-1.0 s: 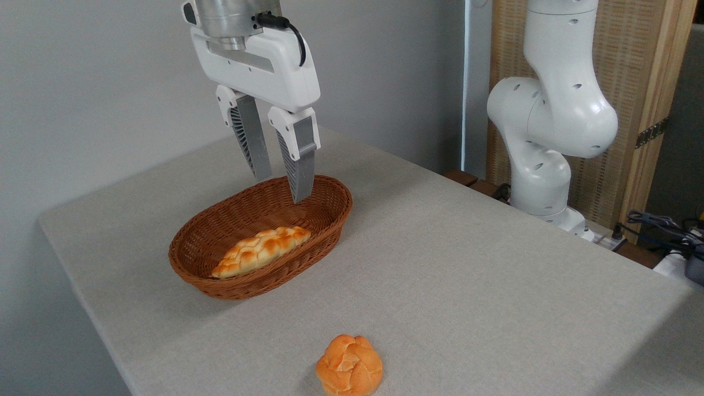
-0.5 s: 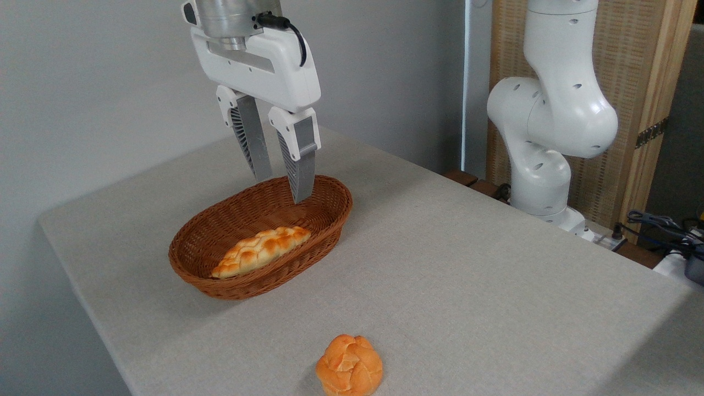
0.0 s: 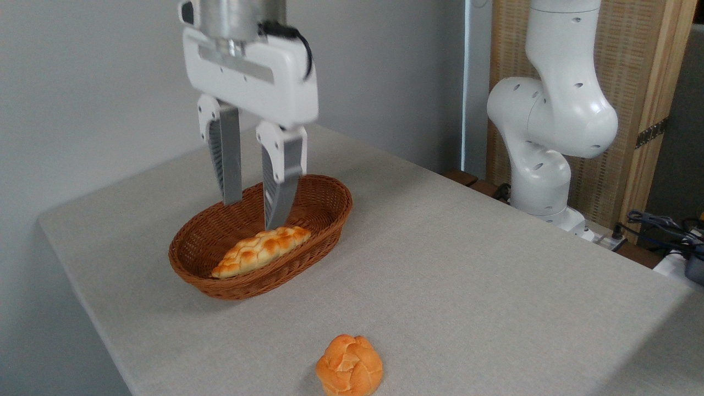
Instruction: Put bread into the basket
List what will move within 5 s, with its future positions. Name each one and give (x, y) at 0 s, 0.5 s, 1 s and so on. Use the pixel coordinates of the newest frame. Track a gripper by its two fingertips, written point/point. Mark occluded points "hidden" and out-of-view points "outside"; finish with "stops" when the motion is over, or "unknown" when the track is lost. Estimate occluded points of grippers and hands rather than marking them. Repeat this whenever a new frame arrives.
round orange bread roll: (350, 366) (350, 366) (350, 366) (348, 366) (340, 365) (327, 343) (280, 250) (262, 239) stops
white gripper with gray fingers: (232, 204)/(274, 229) (305, 305)/(356, 336) (341, 323)/(389, 358) (332, 334)/(376, 372) (330, 358)/(370, 393) (326, 339)/(347, 360) (283, 241)/(303, 261) (258, 221)/(275, 243) (251, 209)/(273, 233) (252, 205)/(281, 230) (257, 196)/(291, 222)

